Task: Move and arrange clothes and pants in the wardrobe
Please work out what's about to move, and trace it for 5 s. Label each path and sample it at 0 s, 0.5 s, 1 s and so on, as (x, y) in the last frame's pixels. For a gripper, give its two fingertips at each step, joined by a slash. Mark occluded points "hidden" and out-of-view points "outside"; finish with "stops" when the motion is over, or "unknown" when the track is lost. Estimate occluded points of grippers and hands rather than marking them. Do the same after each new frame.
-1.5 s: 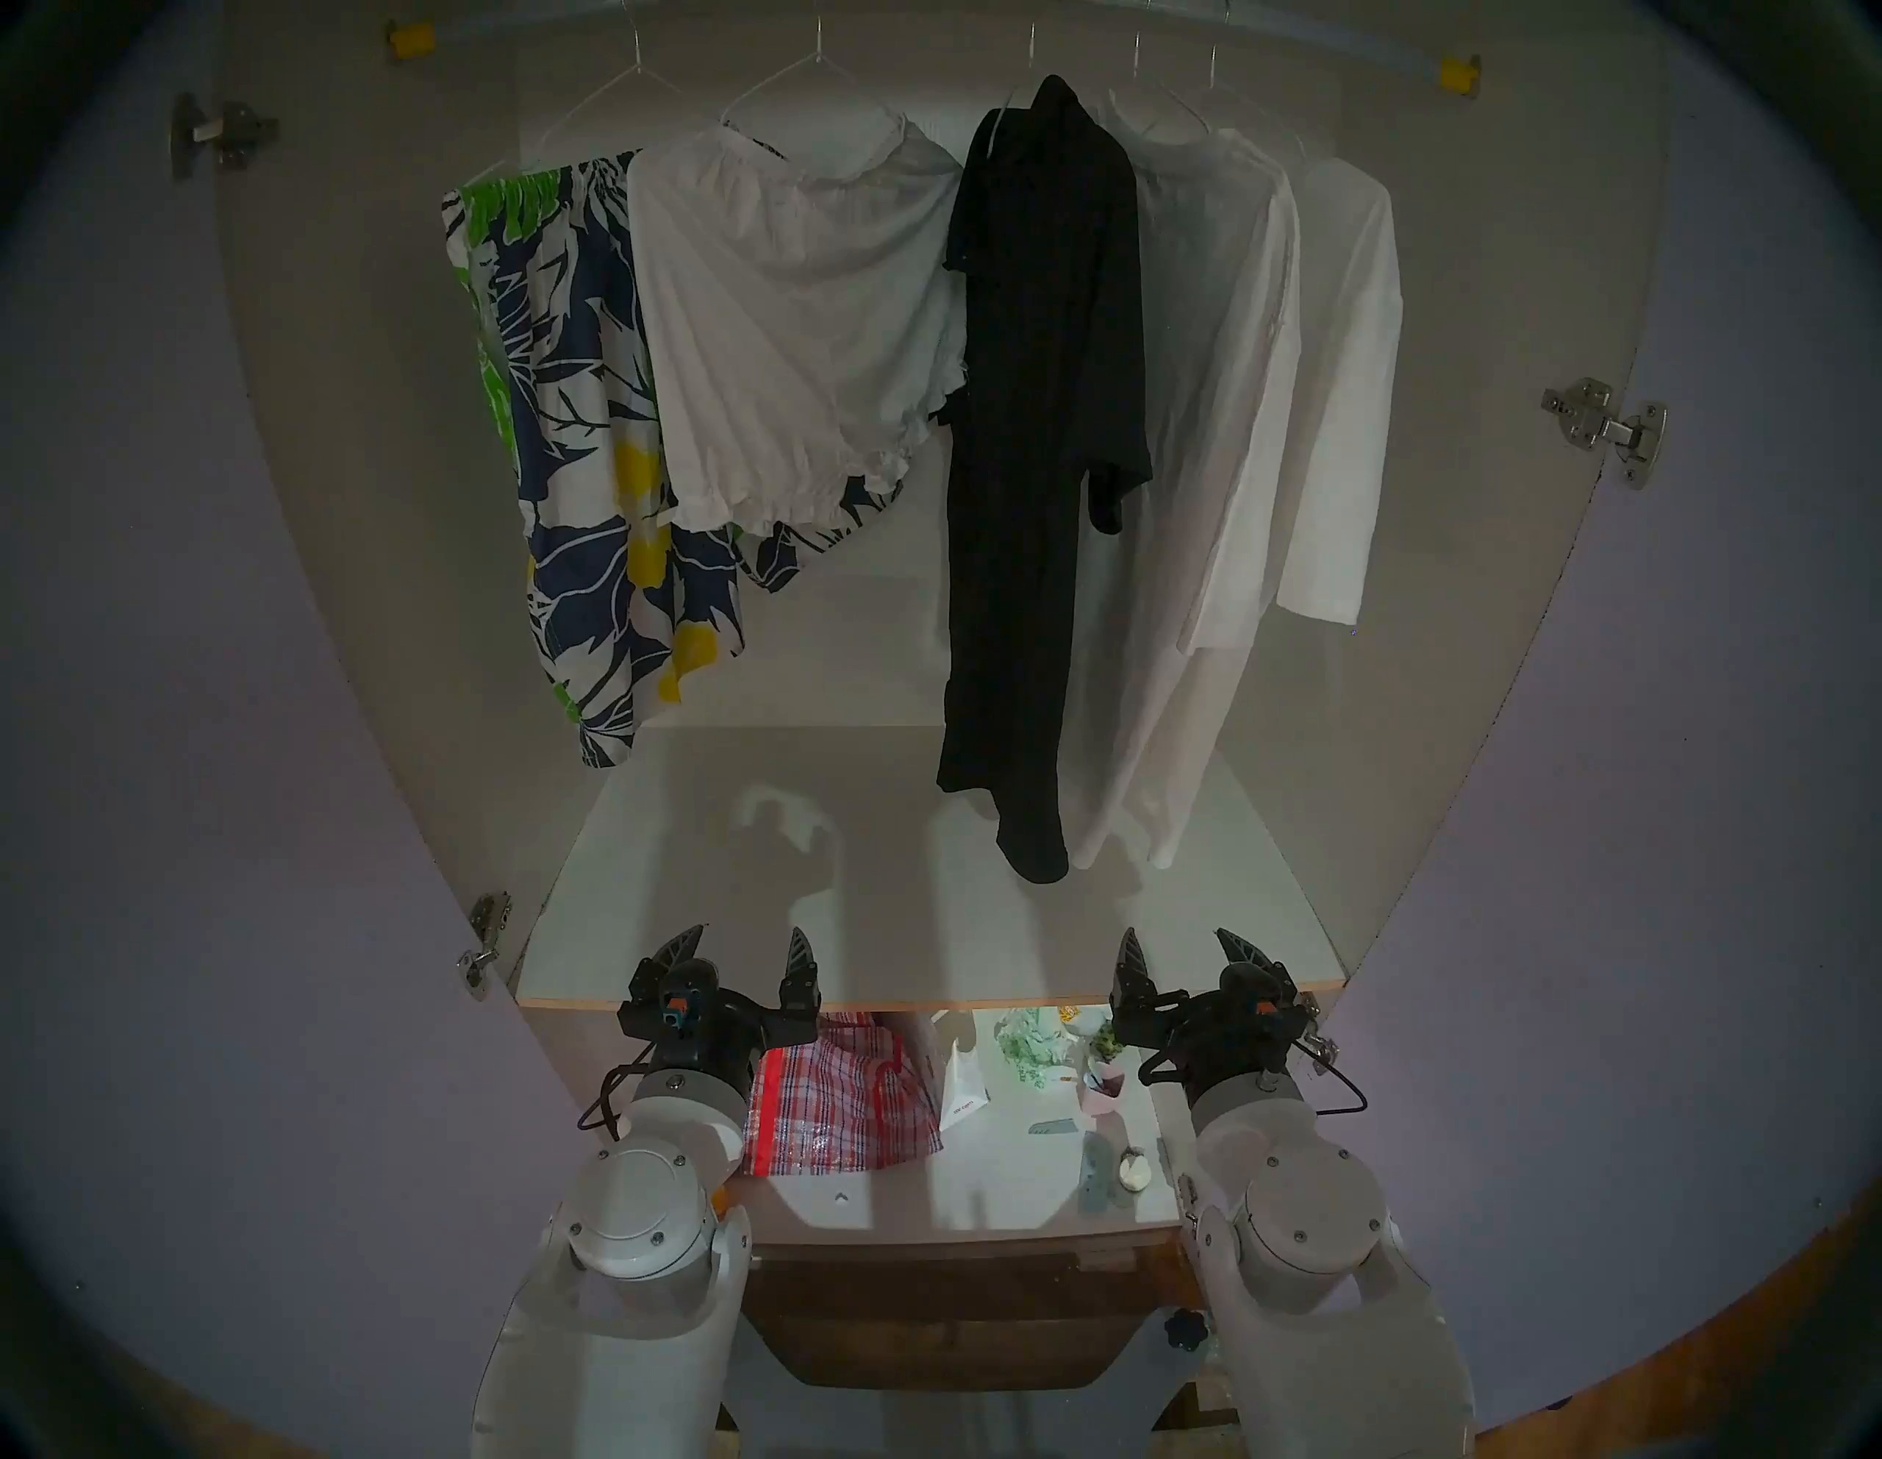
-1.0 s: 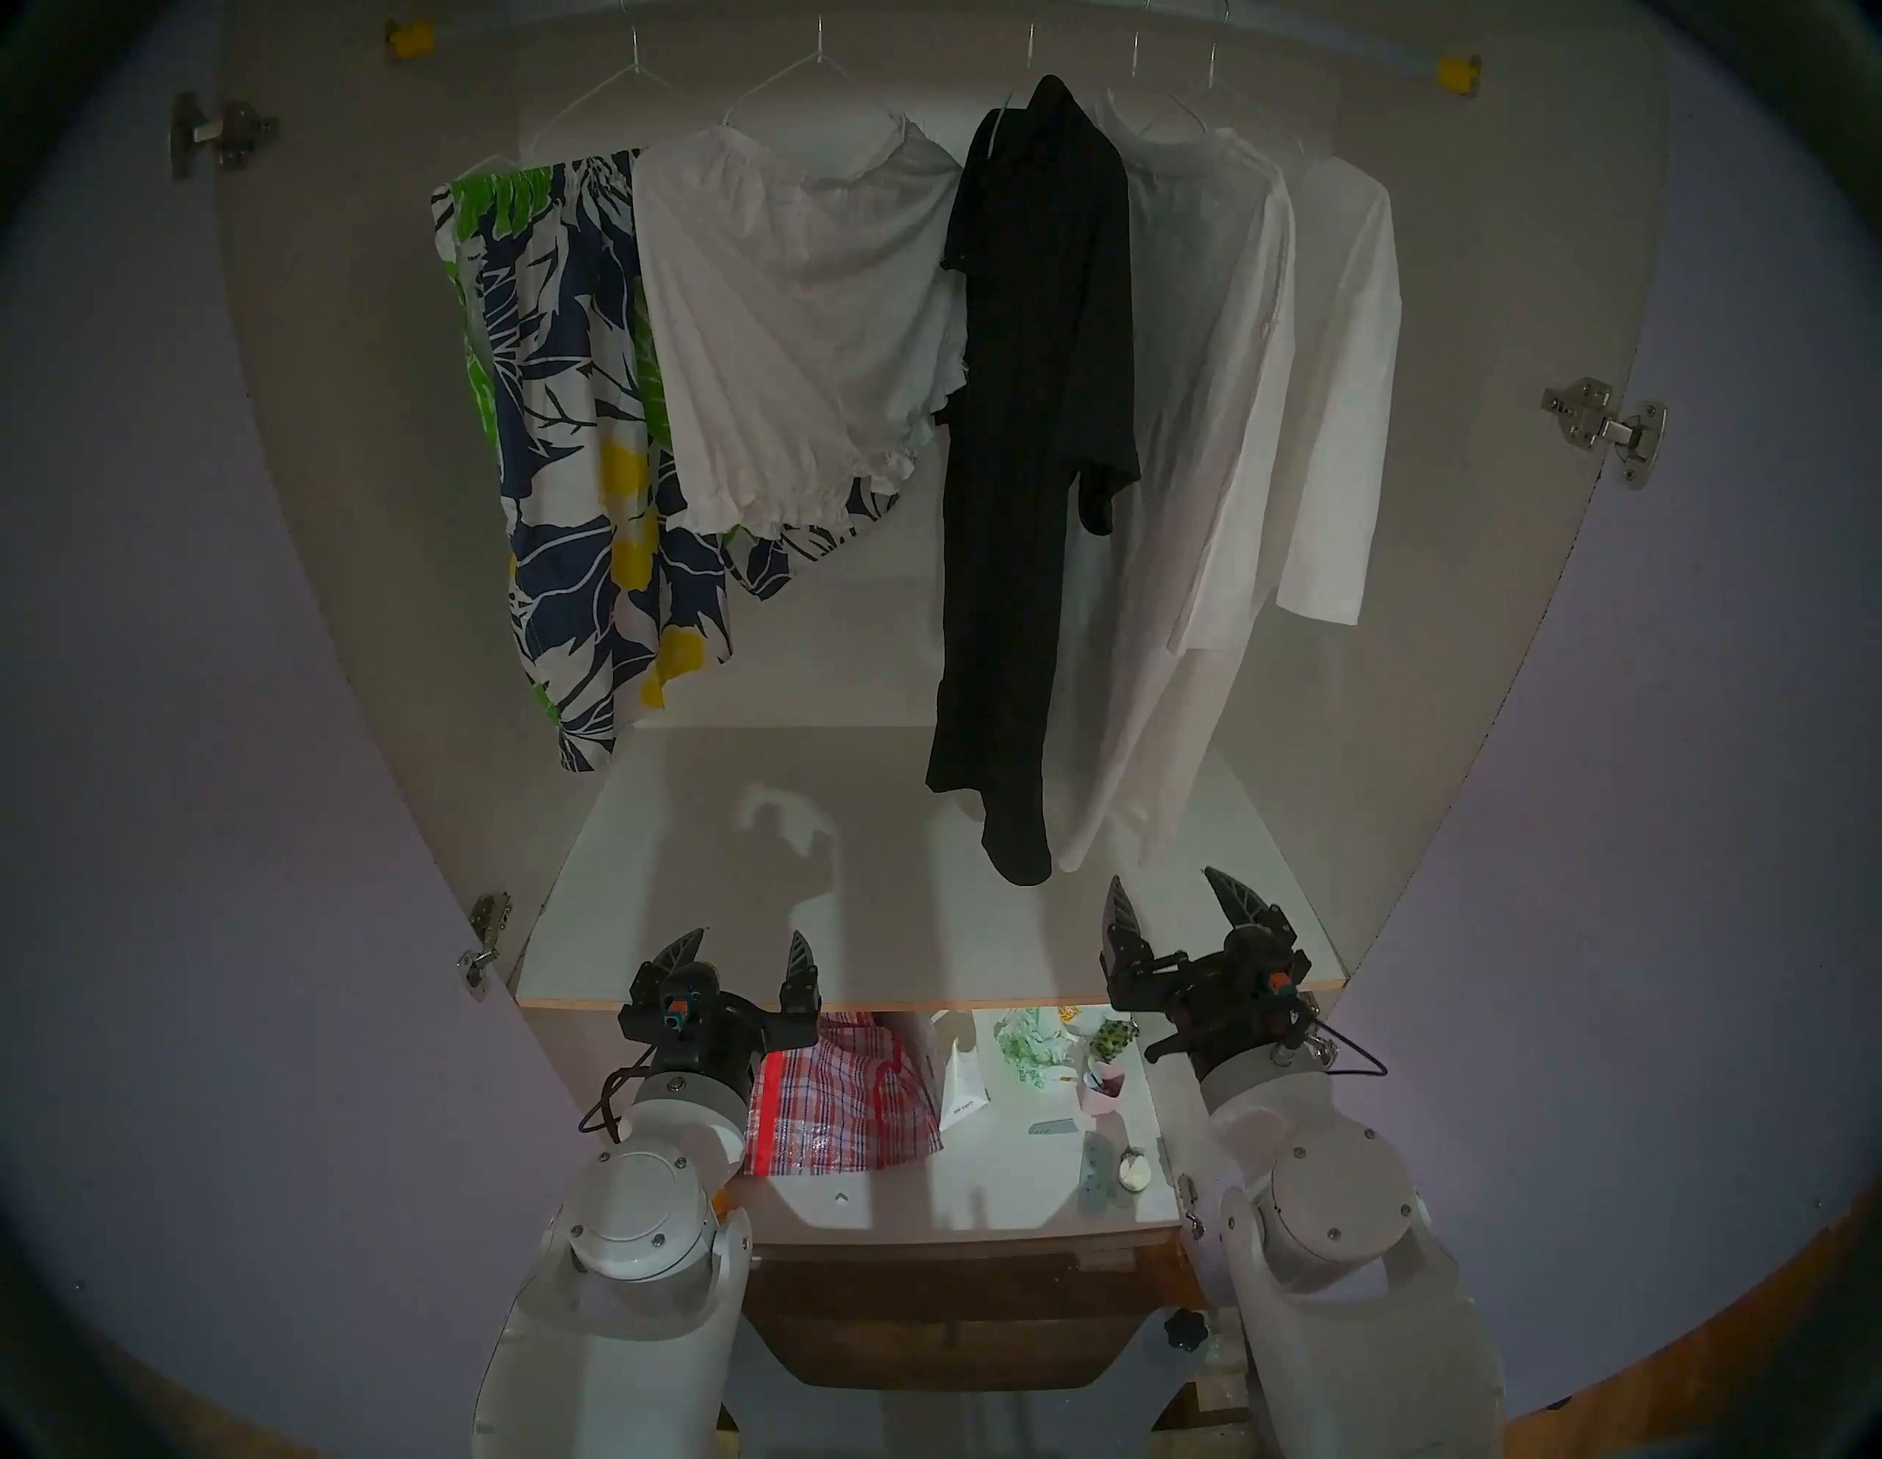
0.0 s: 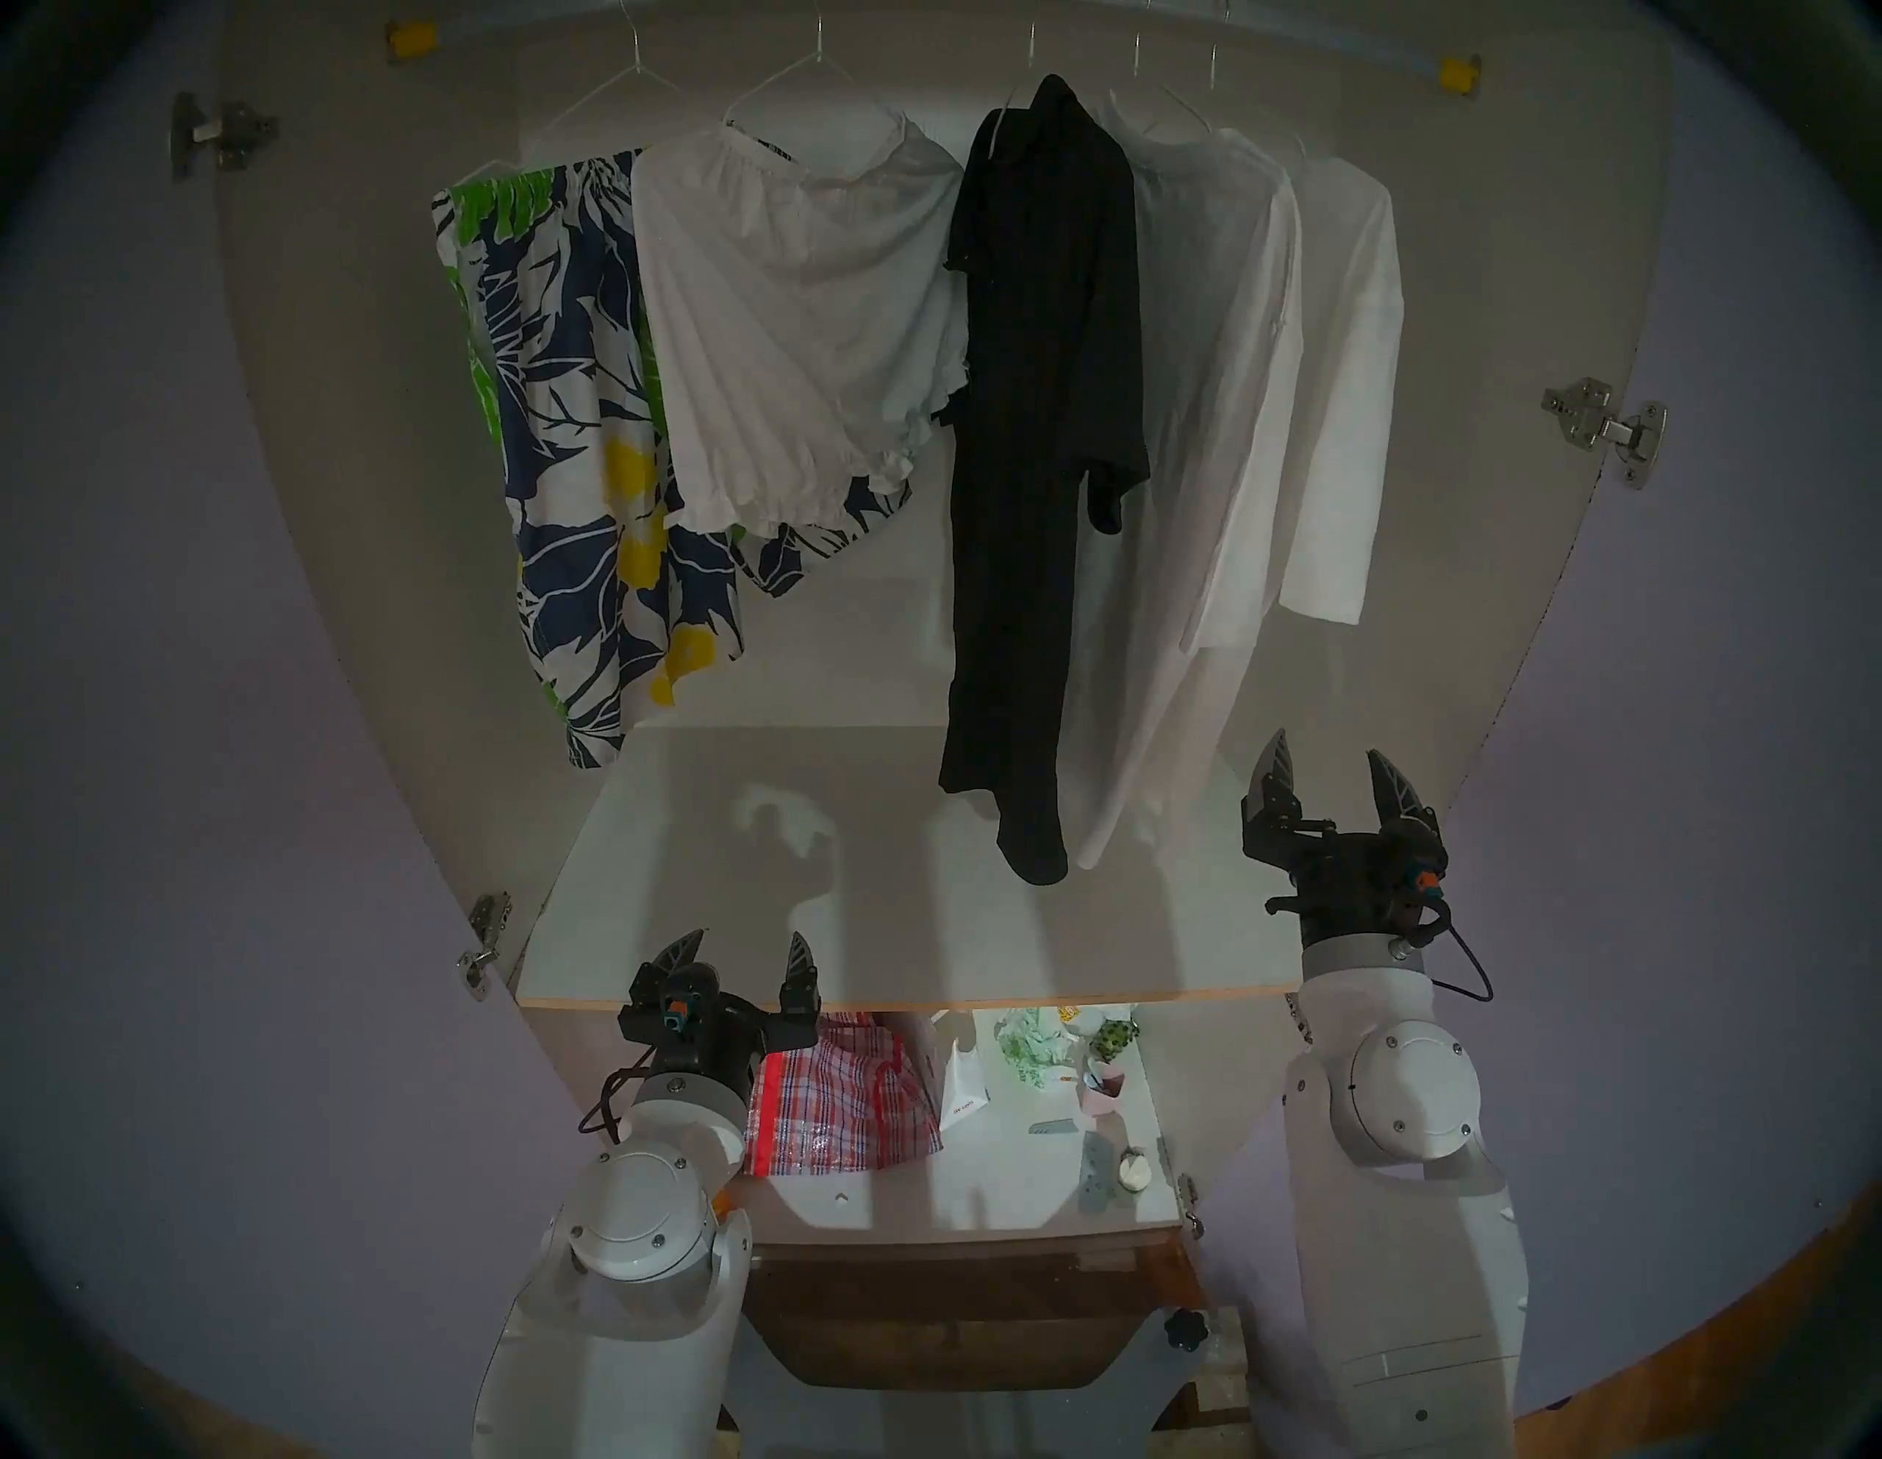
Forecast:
black shirt: (1038, 456) (1038, 456) (1038, 456) (1036, 456) (1033, 456) (1033, 456) (1037, 456) (1035, 456) (1017, 456) (909, 453) (845, 456)
white t-shirt: (1170, 471) (1170, 471) (1170, 471) (1169, 471) (1166, 471) (1165, 471) (1169, 471) (1159, 471) (1094, 450) (965, 447) (917, 428)
white t-shirt: (1244, 471) (1244, 471) (1244, 471) (1243, 471) (1242, 471) (1241, 471) (1243, 471) (1226, 459) (1141, 435) (1032, 426) (965, 410)
robot's right gripper: (1373, 749)/(1285, 729) (1420, 748)/(1376, 690) (1400, 766)/(1399, 699) (1404, 684)/(1447, 616) (1351, 702)/(1377, 633) (1292, 666)/(1298, 598) (1263, 662)/(1265, 596) (1183, 590)/(1173, 525) (1036, 557)/(1018, 490) (920, 559)/(900, 489) (823, 557)/(798, 484)

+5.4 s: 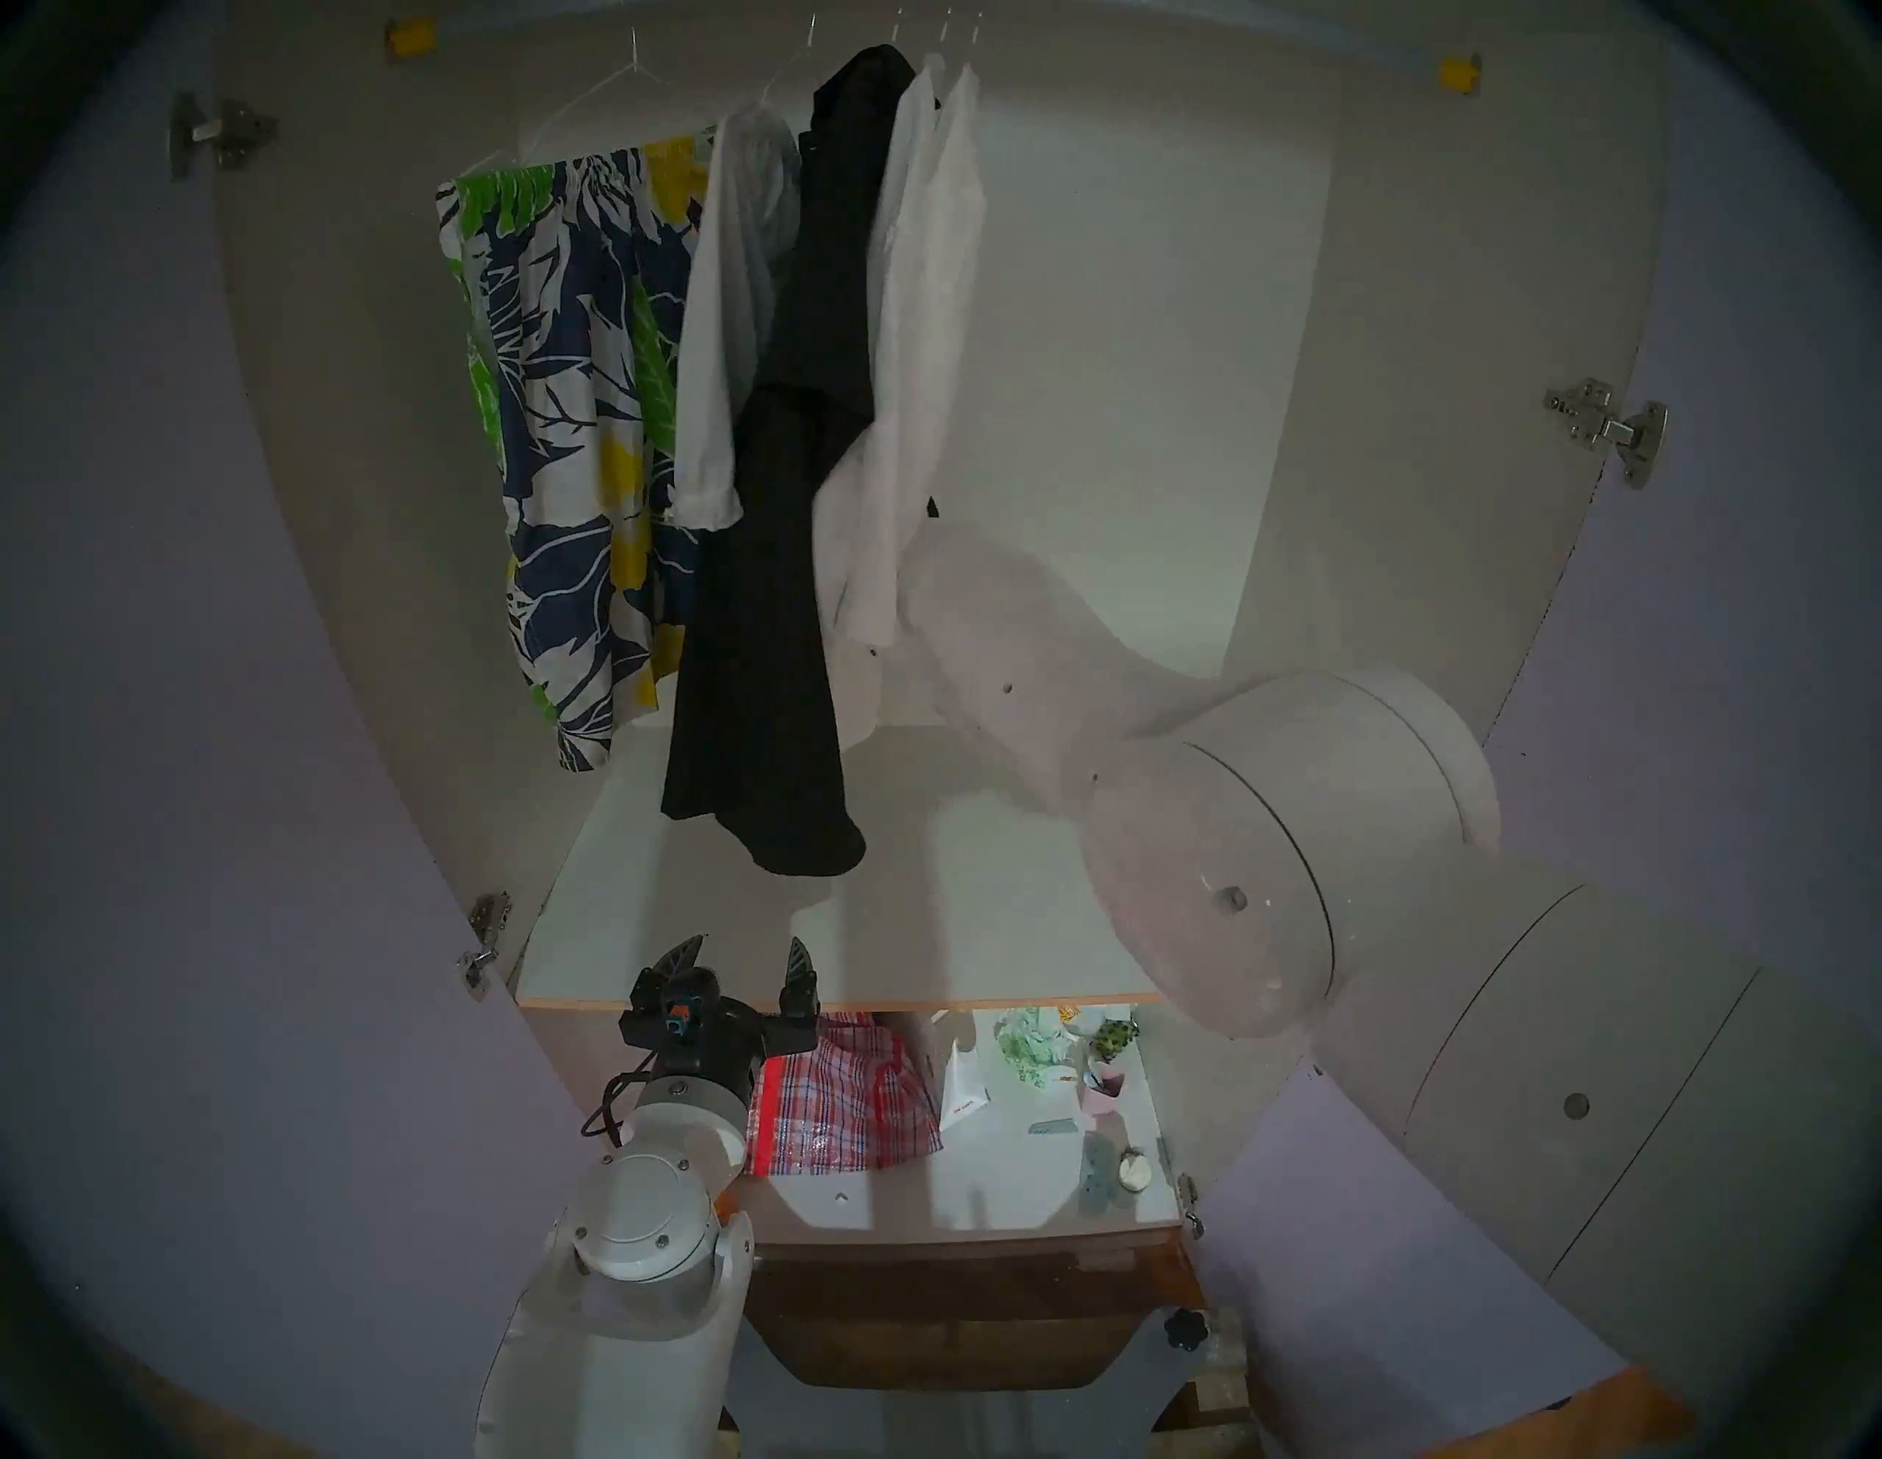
floral patterned pants: (609, 435) (621, 435) (639, 432) (658, 433) (647, 435) (625, 435) (632, 435) (624, 435) (612, 435) (623, 435) (637, 435)
white ruffled garment: (764, 315) (729, 313) (738, 319) (760, 329) (740, 329) (714, 328) (738, 332) (728, 328) (730, 330) (742, 332) (745, 332)
black shirt: (794, 459) (748, 463) (749, 463) (785, 451) (765, 451) (726, 457) (770, 450) (756, 456) (759, 455) (779, 453) (784, 452)
white t-shirt: (879, 412) (825, 435) (817, 451) (842, 454) (820, 457) (785, 461) (829, 456) (812, 462) (809, 463) (828, 462) (836, 461)
white t-shirt: (912, 397) (861, 408) (853, 426) (876, 449) (856, 465) (822, 470) (859, 465) (850, 471) (850, 470) (867, 468) (873, 467)
robot's right gripper: (749, 567)/(720, 491) (692, 592)/(658, 517) (745, 565)/(701, 498) (879, 530)/(844, 472) (933, 494)/(900, 441) (1015, 544)/(982, 498) (1075, 545)/(1036, 503) (1148, 654)/(1098, 617) (1162, 693)/(1110, 671) (1169, 735)/(1111, 730) (1253, 696)/(1188, 688)

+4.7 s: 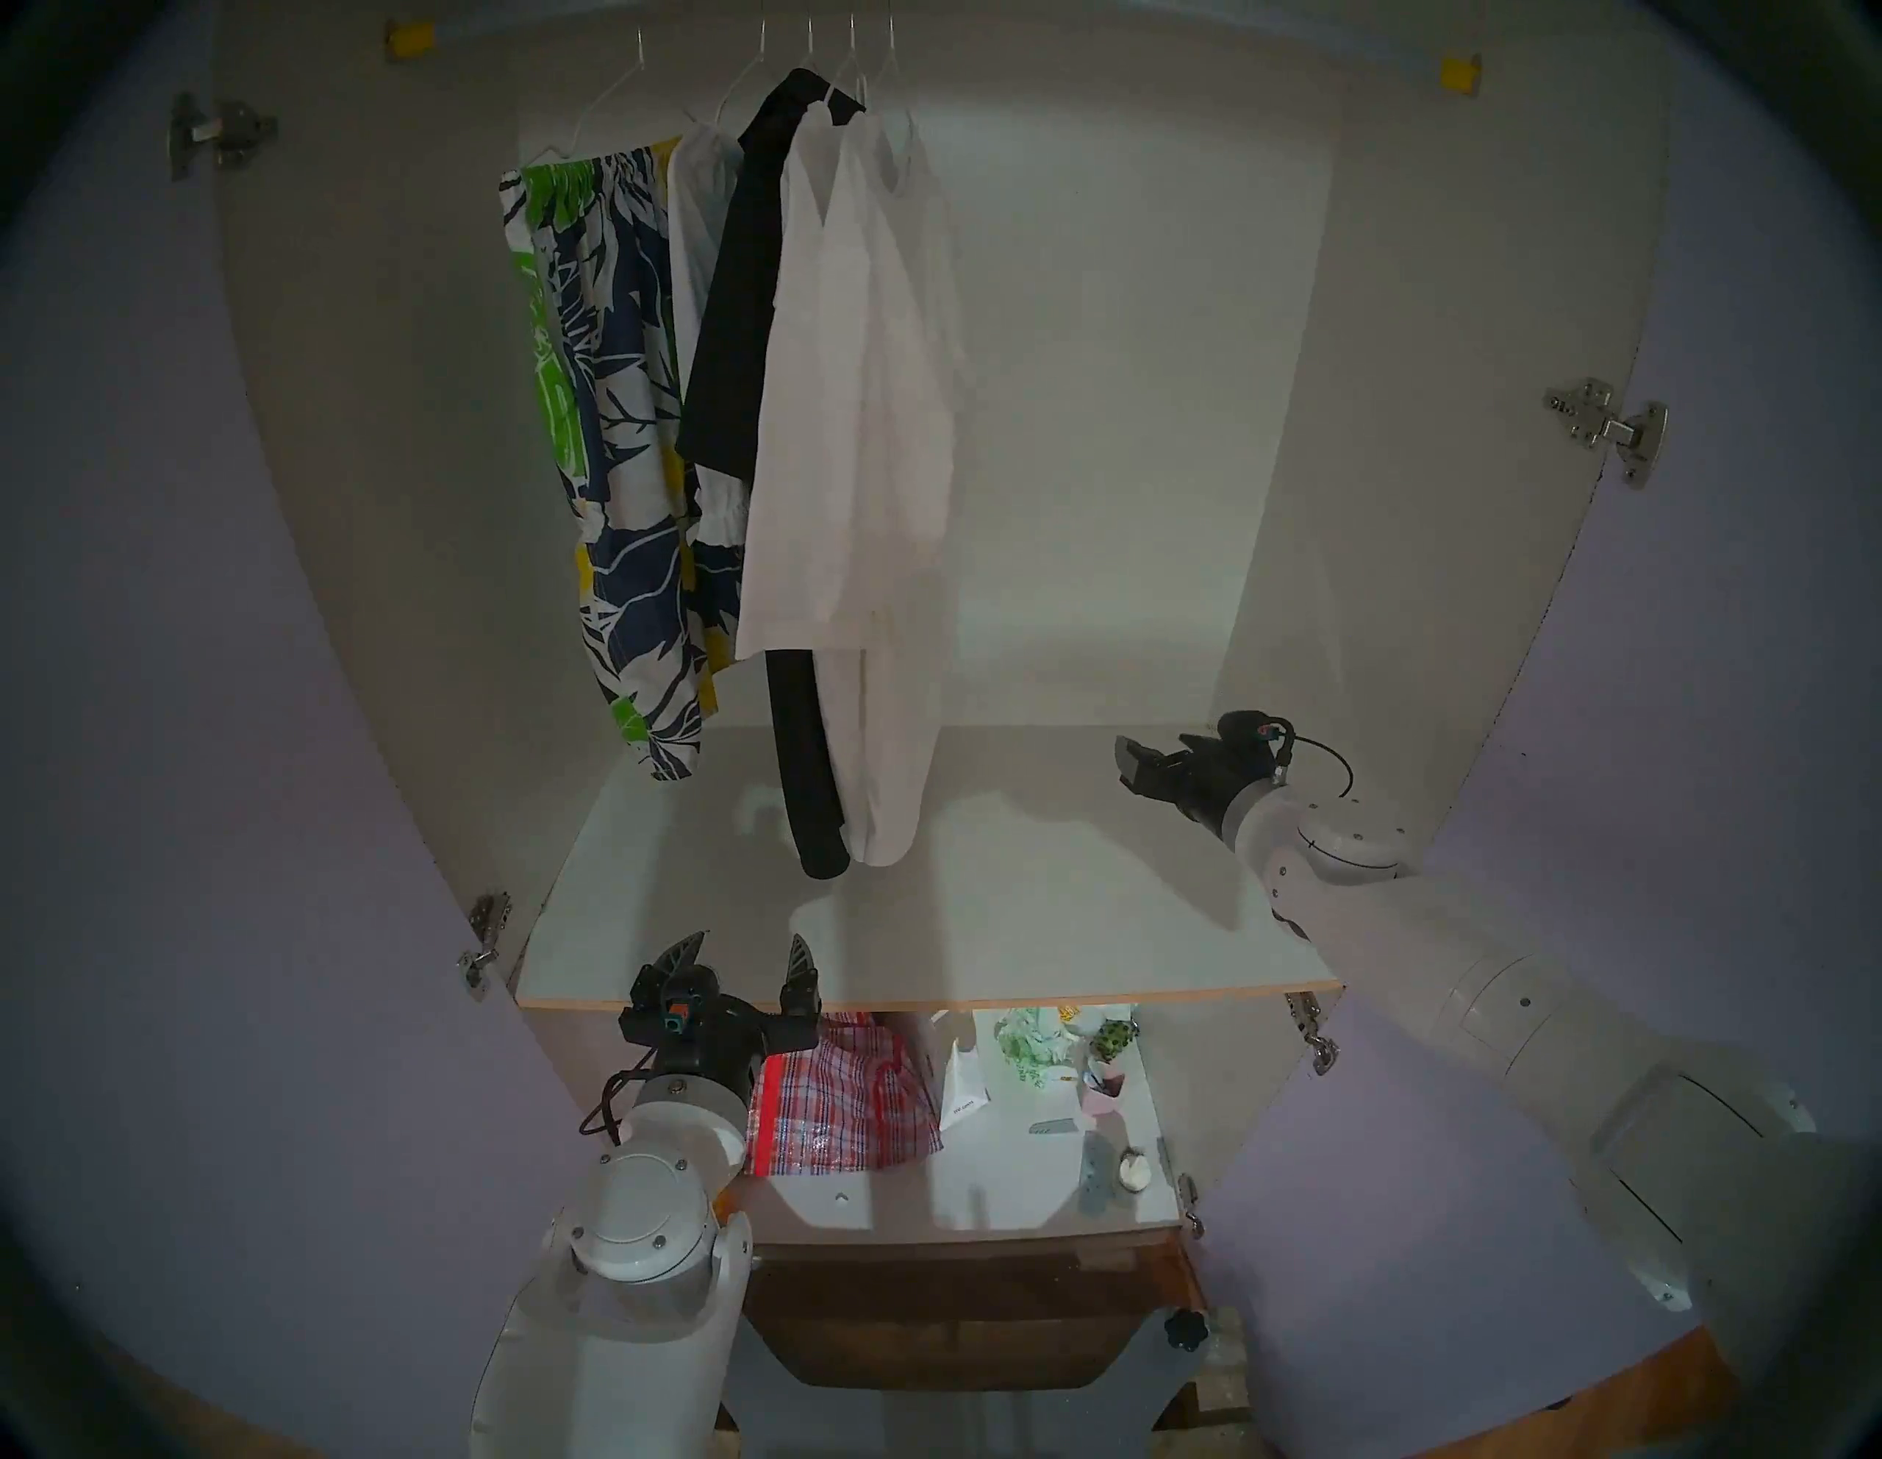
white ruffled garment: (747, 332) (744, 332) (742, 332) (740, 332) (739, 332) (738, 332) (734, 332) (728, 330) (720, 329) (706, 329) (682, 329)
black shirt: (788, 453) (782, 452) (776, 451) (773, 450) (772, 450) (771, 450) (766, 451) (759, 452) (748, 453) (722, 451) (696, 443)
white t-shirt: (838, 462) (834, 461) (831, 459) (828, 459) (826, 459) (824, 459) (820, 459) (814, 459) (804, 458) (781, 456) (753, 451)
white t-shirt: (876, 468) (870, 466) (864, 465) (861, 465) (860, 465) (859, 465) (857, 465) (855, 465) (846, 463) (812, 457) (773, 454)
robot's left gripper: (704, 939)/(794, 939) (704, 939)/(794, 939) (736, 933)/(826, 937) (843, 808)/(939, 834) (934, 666)/(1031, 699) (978, 545)/(1074, 576) (972, 408)/(1062, 443) (901, 328)/(985, 368) (873, 268)/(952, 312) (786, 208)/(867, 242) (712, 184)/(793, 220)
robot's right gripper: (1182, 732)/(1120, 734) (1249, 703)/(1184, 695) stops

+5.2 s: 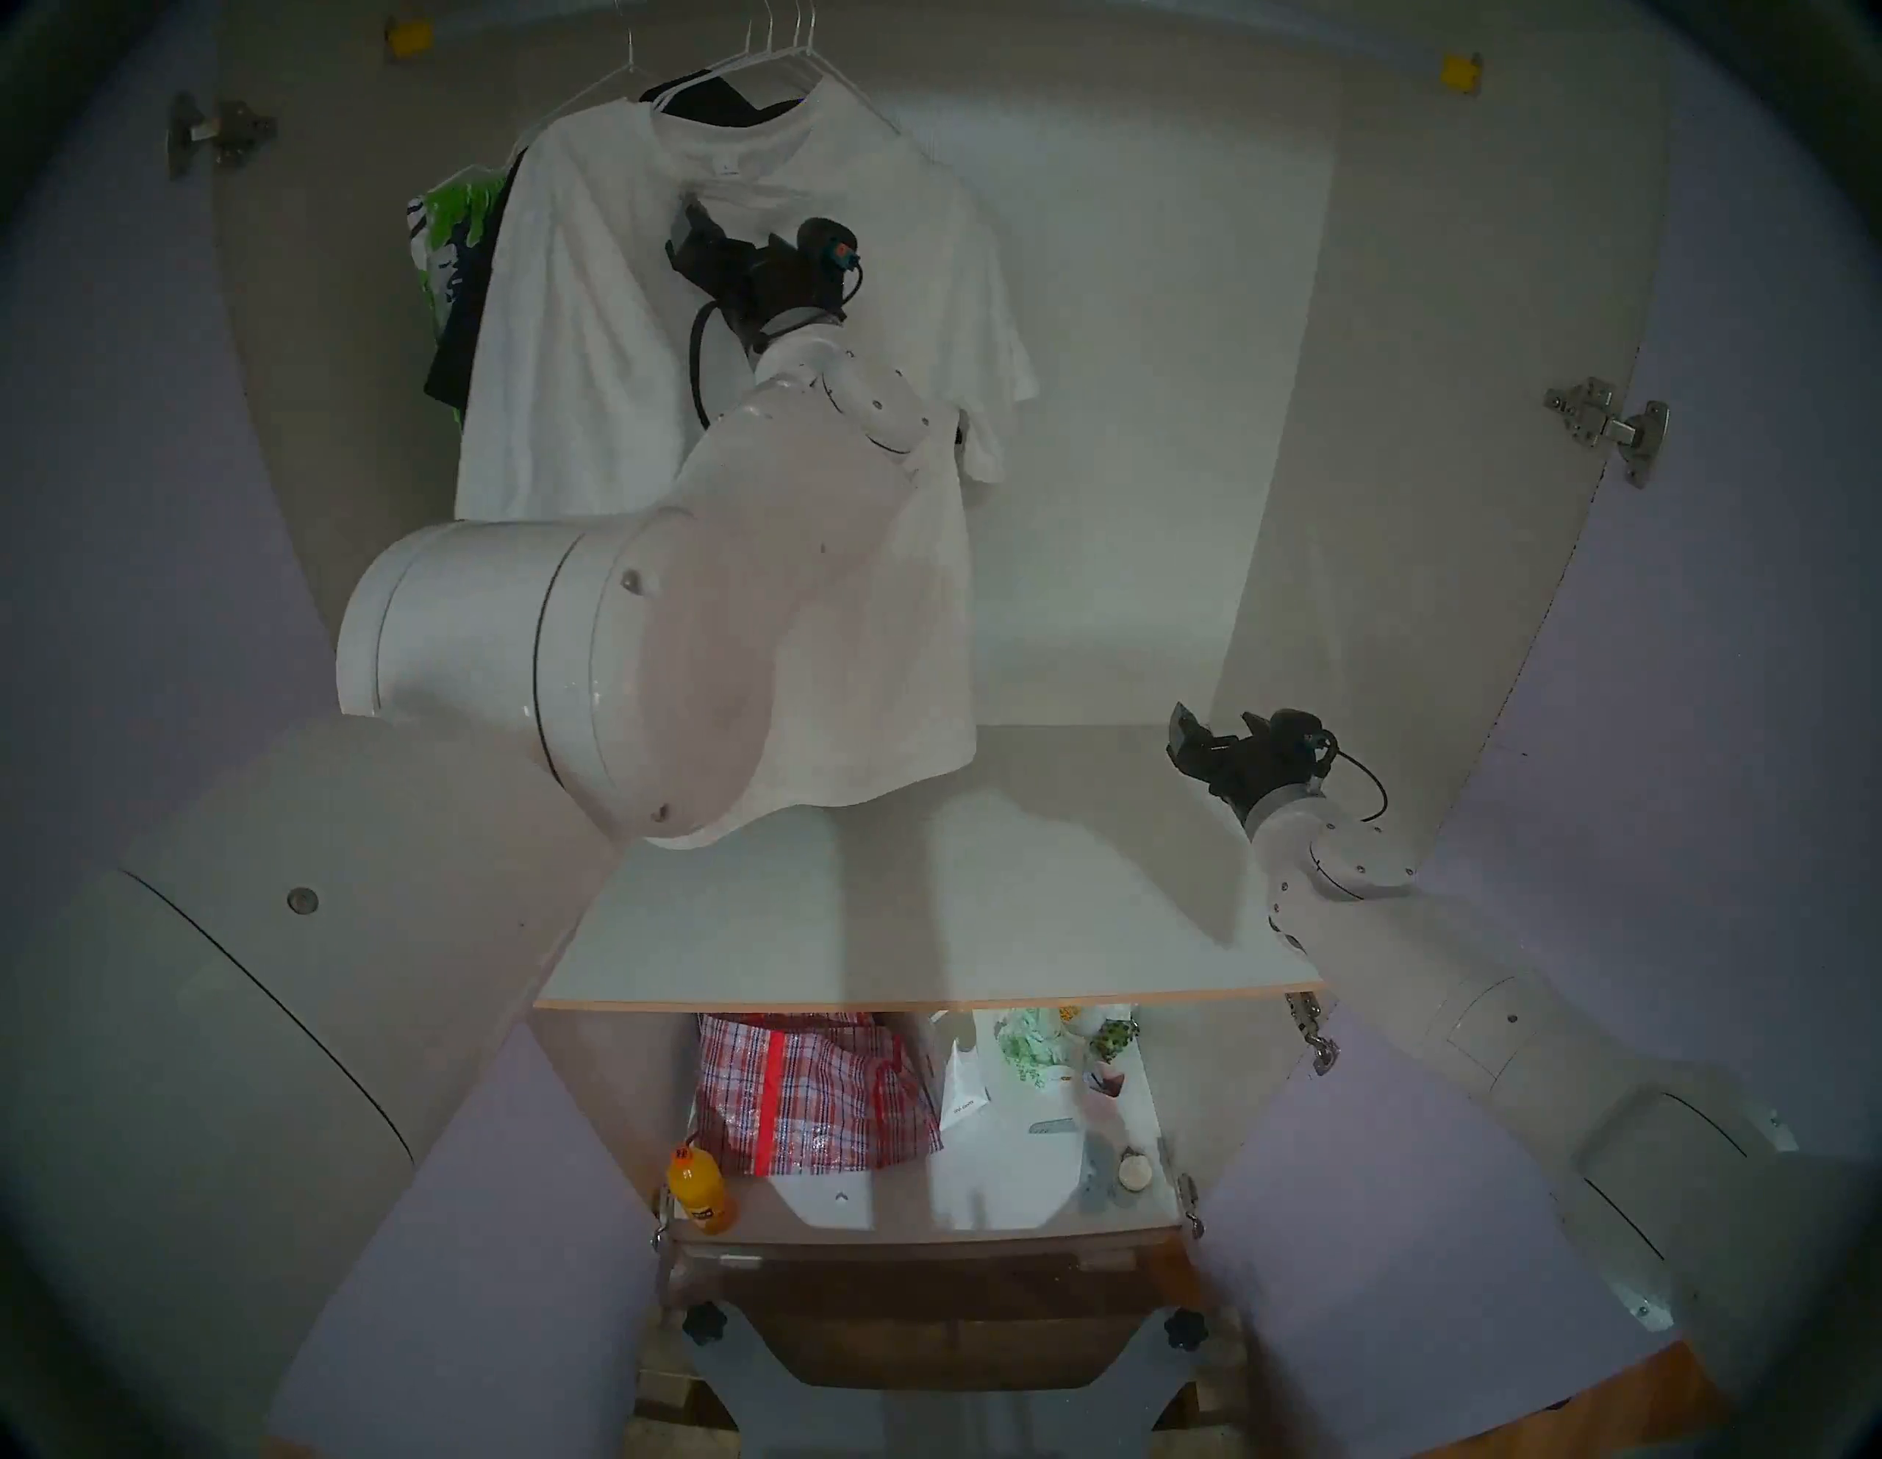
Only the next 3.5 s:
floral patterned pants: (582, 435) (545, 441) (507, 446) (523, 452) (522, 456) (510, 454) (537, 450) (516, 450)
white ruffled garment: (662, 329) (601, 332) (541, 335) (554, 339) (558, 341) (548, 341) (569, 340) (548, 336)
black shirt: (671, 441) (612, 447) (553, 452) (575, 451) (580, 450) (565, 448) (589, 446) (564, 457)
white t-shirt: (726, 450) (659, 451) (593, 453) (621, 453) (628, 451) (605, 445) (627, 443) (599, 454)
white t-shirt: (744, 453) (677, 453) (610, 453) (641, 453) (647, 451) (622, 445) (644, 443) (617, 454)
robot's left gripper: (671, 187)/(752, 221) (548, 204)/(628, 236) (477, 238)/(557, 265) (643, 265)/(724, 292) (705, 398)/(772, 438) (711, 490)/(766, 536) (754, 608)/(809, 651) (745, 642)/(806, 679)

